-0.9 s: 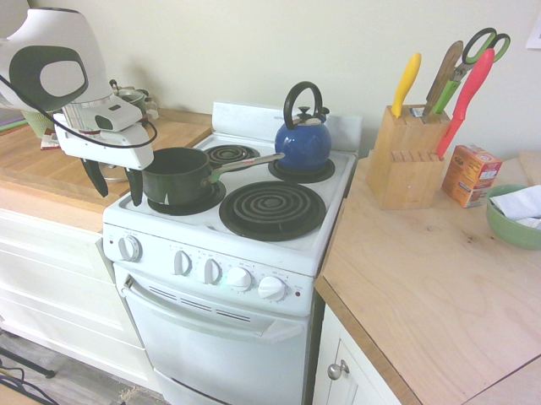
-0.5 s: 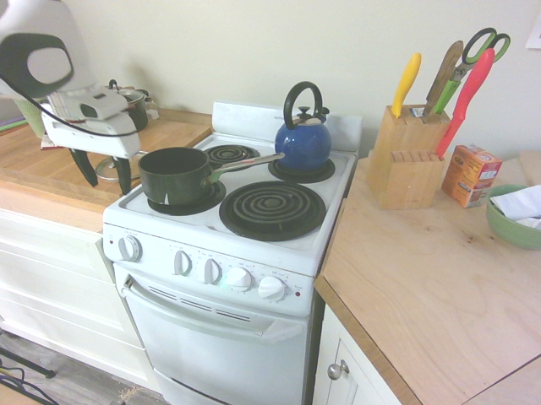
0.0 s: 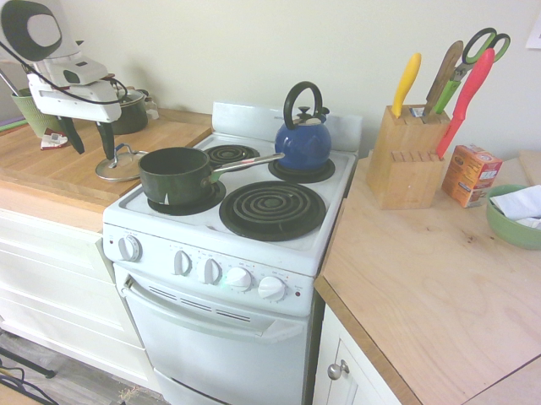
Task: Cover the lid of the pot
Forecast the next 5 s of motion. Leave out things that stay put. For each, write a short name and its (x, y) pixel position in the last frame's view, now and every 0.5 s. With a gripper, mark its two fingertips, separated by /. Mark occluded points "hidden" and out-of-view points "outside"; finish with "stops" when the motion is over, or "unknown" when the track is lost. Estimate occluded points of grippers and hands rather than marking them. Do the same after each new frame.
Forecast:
glass pot lid: (123, 165) (123, 165) (123, 165) (123, 165) (123, 165) (123, 165) (121, 154) (117, 139) (135, 119) (177, 132) (176, 149)
gripper: (111, 156)/(85, 152) (126, 150)/(102, 146) (137, 150)/(115, 146) (135, 154)/(113, 150) (132, 158)/(113, 155) (128, 158)/(117, 156) (126, 157)/(124, 157) (119, 144)/(119, 144) (136, 106)/(136, 106) (183, 119)/(183, 119) (177, 137)/(177, 137)

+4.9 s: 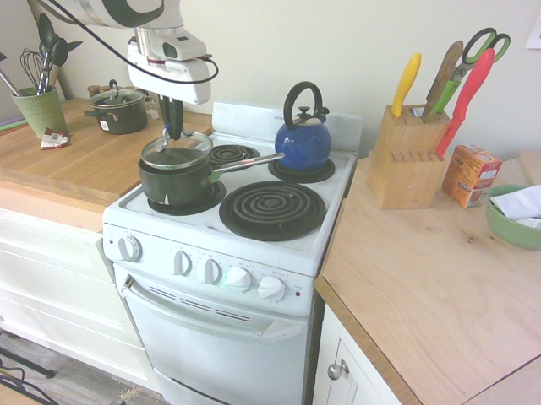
glass pot lid: (177, 149) (175, 145) (173, 141) (176, 154) (173, 154) (172, 154) (172, 145) (173, 153) (172, 159) stops
gripper: (181, 136)/(181, 136) (163, 145)/(163, 145) (173, 129)/(173, 129) (179, 142)/(179, 142) (175, 142)/(175, 142) (170, 147)/(170, 147) (173, 132)/(173, 132) (176, 145)/(176, 145) (174, 146)/(174, 146) stops

